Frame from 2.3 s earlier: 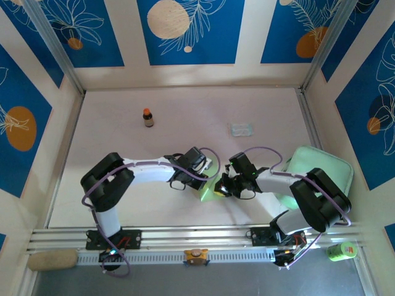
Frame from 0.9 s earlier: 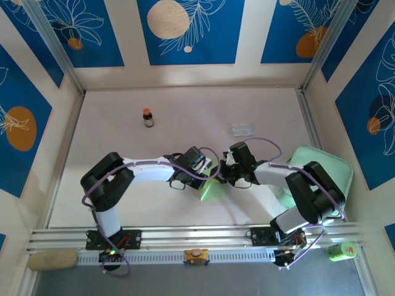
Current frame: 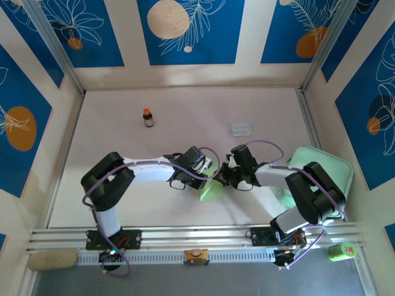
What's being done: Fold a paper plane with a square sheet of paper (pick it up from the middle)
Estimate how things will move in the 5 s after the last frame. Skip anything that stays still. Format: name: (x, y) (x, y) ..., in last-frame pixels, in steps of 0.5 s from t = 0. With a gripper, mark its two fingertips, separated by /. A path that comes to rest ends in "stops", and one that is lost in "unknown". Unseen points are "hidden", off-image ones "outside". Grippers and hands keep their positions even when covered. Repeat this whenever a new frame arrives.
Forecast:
robot's left gripper: (202, 184)/(203, 184) (203, 183)/(204, 184) (203, 183)/(203, 184) (203, 183)/(203, 184) (203, 183)/(203, 184) (203, 183)/(203, 184) (203, 183)/(203, 184) (198, 173)/(204, 175) (209, 189)/(209, 189) (209, 193)/(210, 193) (207, 194)/(208, 194)

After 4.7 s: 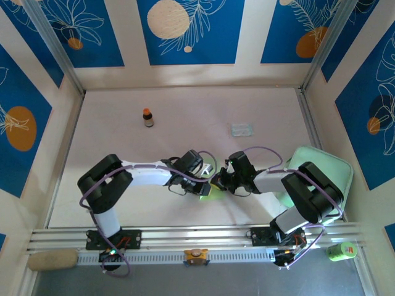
robot's left gripper: (209, 194)/(209, 194) (205, 195)/(206, 195) (204, 194)/(205, 195) (208, 195)/(209, 196) (205, 197)/(207, 198) (201, 200)/(202, 201) (205, 191)/(206, 191) stops
robot's right gripper: (212, 182)/(212, 183) (212, 182)/(212, 183) (212, 182)/(212, 183) (212, 182)/(212, 183) (212, 182)/(212, 183) (212, 183)/(212, 183) (213, 182)/(213, 183) (213, 182)/(213, 182) (209, 184)/(209, 184) (212, 183)/(212, 184) (222, 175)/(222, 175)

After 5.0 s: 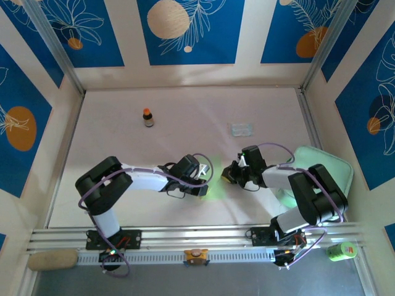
robot's left gripper: (206, 192)/(206, 192) (206, 192)/(206, 192) (206, 192)/(206, 192) (205, 193)/(206, 193) (215, 185)/(215, 185) (212, 189)/(213, 189) (212, 189)/(213, 189) (209, 191)/(210, 191) (200, 199)/(200, 199) (207, 193)/(207, 193) (203, 198)/(204, 199)
robot's right gripper: (222, 175)/(223, 175) (216, 181)/(216, 181) (222, 174)/(222, 174) (218, 179)/(218, 179) (219, 179)/(219, 179) (219, 179)/(219, 179) (215, 179)/(215, 179) (216, 181)/(216, 181) stops

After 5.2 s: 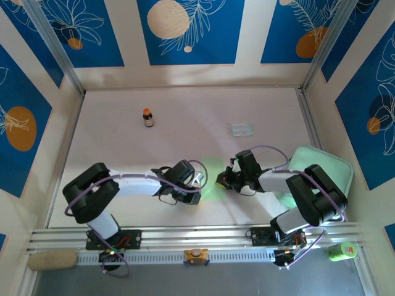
robot's left gripper: (198, 201)/(199, 202) (208, 191)/(208, 191) (205, 193)/(206, 193) (206, 193)/(206, 193) (202, 193)/(205, 194) (206, 181)/(208, 181) (203, 187)/(204, 188) stops
robot's right gripper: (217, 181)/(217, 181) (218, 181)/(218, 181) (213, 182)/(213, 182) (222, 175)/(222, 176) (221, 171)/(225, 174) (221, 187)/(227, 192) (218, 191)/(225, 196) (214, 190)/(221, 194) (214, 179)/(220, 184) (216, 178)/(221, 182) (219, 180)/(221, 182)

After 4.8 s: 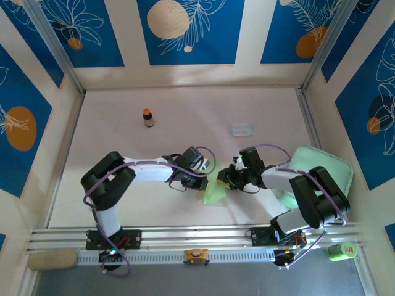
light green folded paper: (214, 182) (212, 182) (217, 184) (220, 185) (229, 175) (230, 171) (231, 167) (226, 167) (213, 172) (208, 176) (209, 177)
robot's left gripper: (205, 187)/(206, 188) (203, 186)/(206, 187) (203, 183)/(207, 183) (202, 183)/(206, 183) (191, 172)/(196, 172) (167, 169)/(180, 169) (156, 167)/(175, 164) (146, 166)/(167, 164) (140, 168)/(161, 165) (141, 170)/(162, 167) (164, 169)/(178, 167)
robot's right gripper: (218, 179)/(221, 182) (220, 181)/(220, 181) (225, 181)/(225, 182) (229, 183)/(229, 184) (234, 173)/(235, 173) (234, 166)/(235, 166) (236, 157)/(236, 157) (225, 158)/(225, 158) (206, 171)/(208, 171) (192, 173)/(200, 172) (212, 180)/(215, 181)

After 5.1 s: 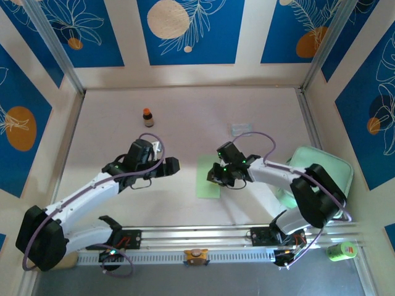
light green folded paper: (209, 177) (209, 177) (203, 177) (201, 179) (199, 180) stops
robot's left gripper: (164, 168)/(178, 165) (145, 164)/(161, 159) (142, 165)/(158, 158) (159, 171)/(173, 165) (167, 172)/(179, 167) (172, 174)/(182, 168) (180, 181)/(187, 177) (184, 186)/(190, 183) (185, 187)/(191, 184) (188, 185)/(193, 183) (189, 182)/(196, 179)
robot's right gripper: (210, 179)/(213, 180) (203, 175)/(205, 176) (198, 179)/(200, 180) (193, 179)/(195, 179) (202, 182)/(204, 182) (202, 186)/(204, 187) stops

